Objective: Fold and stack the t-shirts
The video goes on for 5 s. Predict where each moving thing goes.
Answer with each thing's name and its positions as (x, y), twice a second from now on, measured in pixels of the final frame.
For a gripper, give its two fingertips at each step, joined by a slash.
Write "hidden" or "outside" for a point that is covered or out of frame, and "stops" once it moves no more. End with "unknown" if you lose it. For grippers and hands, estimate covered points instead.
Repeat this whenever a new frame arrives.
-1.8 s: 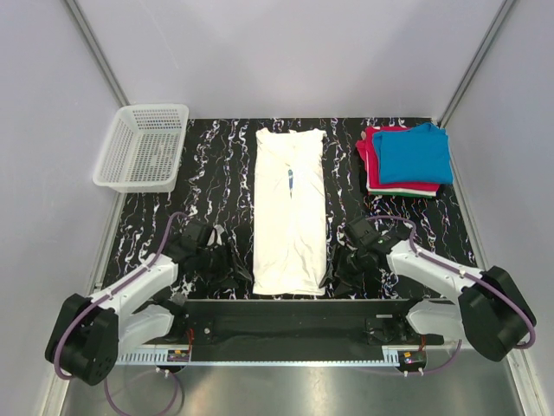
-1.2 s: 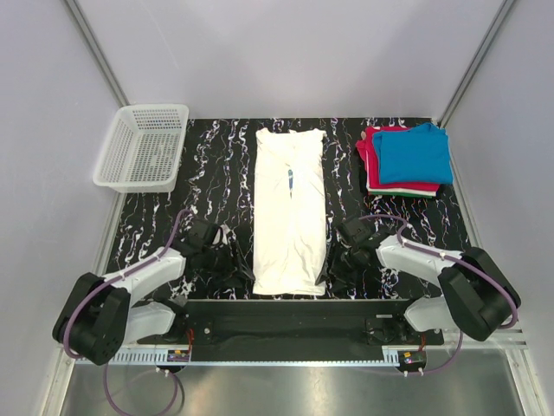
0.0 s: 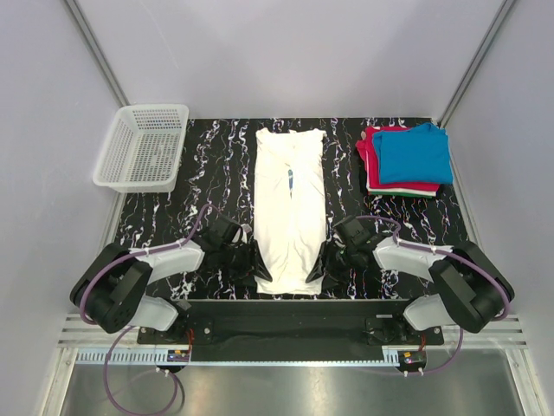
white t-shirt: (290, 213) (290, 213) (290, 213) (290, 205) (290, 192) (290, 184) (290, 182) stops
robot's left gripper: (260, 285)/(271, 279) (262, 285)/(271, 280) (266, 285)/(266, 285) (268, 269)/(268, 269) (264, 243)/(264, 243) (264, 210)/(264, 210) (265, 198)/(265, 198) (265, 199)/(265, 199) (266, 193)/(266, 193) (267, 190)/(267, 190) (261, 188)/(266, 186)
robot's right gripper: (308, 281)/(319, 287) (305, 281)/(315, 288) (310, 286)/(310, 286) (314, 266)/(314, 266) (319, 237)/(319, 237) (316, 206)/(316, 206) (314, 195)/(314, 195) (313, 203)/(313, 203) (314, 193)/(314, 193) (313, 195)/(315, 196) (316, 180)/(320, 182)

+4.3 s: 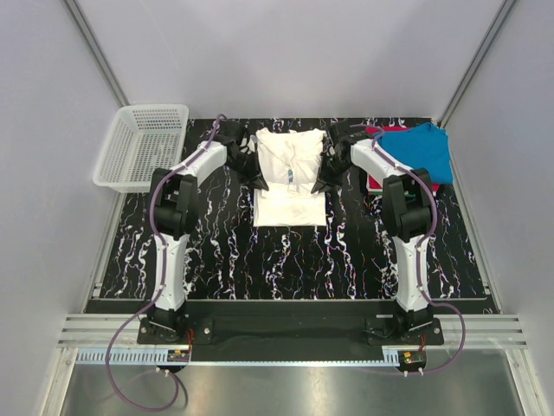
white t-shirt: (290, 179) (289, 179) (289, 179) (289, 179) (289, 179) (289, 179) (289, 179) (290, 191) (290, 202) (289, 215) (288, 222)
robot's left gripper: (267, 188)/(267, 188) (263, 191)/(265, 190) (261, 183)/(266, 180) (260, 176)/(265, 173) (252, 199)/(258, 197) (266, 215)/(272, 214) (263, 220)/(268, 220) (267, 223)/(267, 223) (267, 248)/(267, 248) (263, 269)/(264, 269) (263, 249)/(276, 250)
robot's right gripper: (315, 192)/(315, 192) (314, 188)/(318, 190) (318, 171)/(322, 173) (321, 165)/(325, 167) (324, 199)/(328, 201) (309, 212)/(313, 213) (314, 218)/(316, 218) (317, 222)/(317, 222) (319, 244)/(319, 244) (321, 267)/(321, 267) (316, 236)/(318, 236)

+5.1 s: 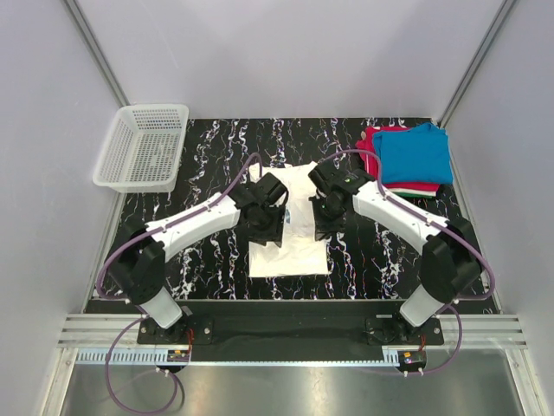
robot's left gripper: (266, 244)/(280, 245) (245, 228)/(260, 226) (246, 229)/(261, 228) (245, 228)/(260, 228) (245, 229)/(260, 229) (245, 229)/(259, 228) (246, 224)/(262, 223) (231, 217)/(260, 208) (228, 220)/(258, 213) (236, 208)/(265, 201) (255, 229)/(284, 229)
robot's right gripper: (316, 238)/(318, 238) (318, 234)/(330, 233) (316, 230)/(329, 230) (311, 229)/(323, 229) (316, 227)/(316, 227) (310, 200)/(310, 200) (307, 209)/(329, 210) (300, 204)/(329, 208) (292, 210)/(322, 213) (313, 197)/(342, 202) (316, 229)/(343, 232)

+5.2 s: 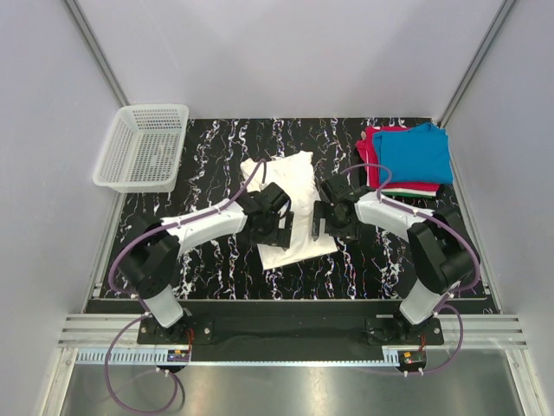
robot's left gripper: (257, 244)/(285, 247) (260, 246)/(287, 249) (252, 245)/(280, 248) (241, 241)/(269, 242) (226, 230)/(250, 227) (236, 220)/(255, 217) (236, 217)/(255, 214) (235, 217)/(255, 214) (238, 218)/(258, 215) (248, 219)/(258, 218) (251, 220)/(259, 219)
robot's right gripper: (316, 238)/(343, 241) (306, 243)/(333, 244) (294, 246)/(321, 249) (295, 248)/(324, 254) (305, 199)/(311, 199) (300, 208)/(322, 207) (300, 216)/(317, 216) (307, 219)/(310, 219) (307, 208)/(307, 208) stops

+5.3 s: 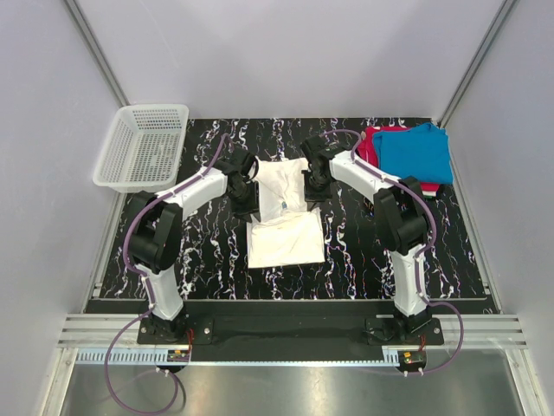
white t-shirt: (285, 213) (285, 213) (286, 212) (286, 212) (289, 207) (290, 204) (292, 199) stops
robot's left gripper: (252, 221)/(260, 220) (252, 223)/(259, 222) (256, 226)/(256, 226) (261, 210)/(261, 210) (260, 205)/(260, 205) (259, 202)/(259, 202) (258, 199)/(258, 199) (243, 193)/(246, 193) (266, 204)/(269, 204) (270, 211)/(273, 211) (273, 204)/(276, 203)
robot's right gripper: (310, 209)/(310, 209) (311, 204)/(311, 204) (309, 204)/(309, 204) (310, 204)/(310, 204) (315, 197)/(315, 197) (317, 197)/(317, 197) (320, 190)/(321, 190) (322, 172)/(328, 173) (315, 200)/(321, 201) (309, 202)/(314, 203) (303, 189)/(308, 190)

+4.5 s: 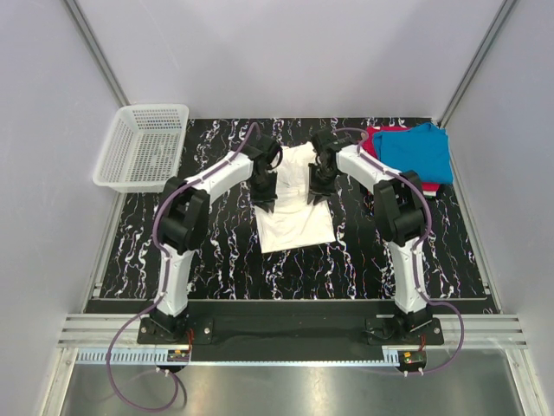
robot's left gripper: (270, 211)/(273, 211) (273, 204)/(276, 203) (265, 199)/(268, 199) (261, 204)/(265, 203) (257, 203)/(261, 203) (256, 197)/(263, 197) (277, 223)/(284, 223) (280, 213)/(290, 213) (272, 212)/(282, 212) (267, 225)/(277, 225) (268, 233)/(277, 233)
robot's right gripper: (309, 202)/(314, 203) (303, 189)/(308, 190) (307, 192)/(312, 192) (315, 193)/(320, 193) (321, 175)/(328, 175) (315, 189)/(324, 190) (311, 229)/(328, 229) (306, 211)/(333, 213) (303, 209)/(326, 207) (307, 224)/(330, 222) (308, 226)/(330, 225)

